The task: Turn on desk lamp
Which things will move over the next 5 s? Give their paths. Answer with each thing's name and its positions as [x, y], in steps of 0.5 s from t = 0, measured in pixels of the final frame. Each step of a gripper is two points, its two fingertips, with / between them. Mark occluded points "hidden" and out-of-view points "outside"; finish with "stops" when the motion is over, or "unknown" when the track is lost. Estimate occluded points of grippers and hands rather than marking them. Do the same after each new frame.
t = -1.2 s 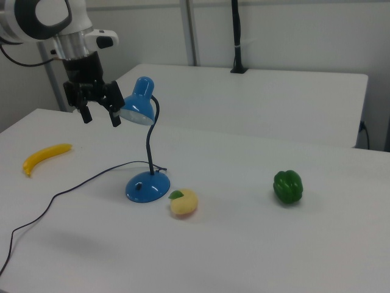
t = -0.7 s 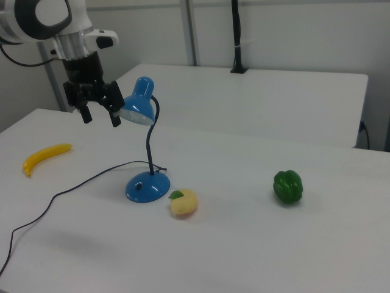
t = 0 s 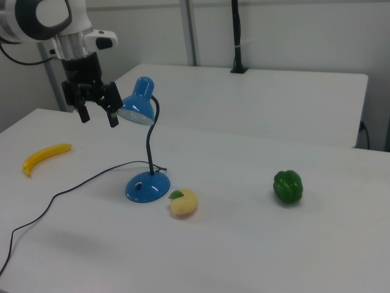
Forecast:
robot gripper: [85, 121]/[114, 126] [94, 133]/[113, 136] [102, 145]/[112, 146] [110, 157]/[113, 157] [119, 171]/[122, 171] [127, 185]/[130, 185] [133, 192]/[136, 192] [136, 189]/[139, 188] stops

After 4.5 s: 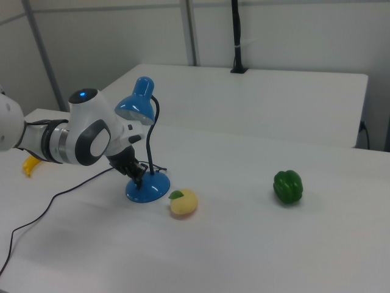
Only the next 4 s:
robot gripper: [138, 187]/[140, 186] [138, 187]/[140, 186] [138, 187]/[140, 186] [132, 188]/[134, 187] [121, 189]/[124, 188] [111, 178]/[114, 177] [101, 153]/[105, 152] [102, 137]/[105, 136] [107, 126]/[110, 125]

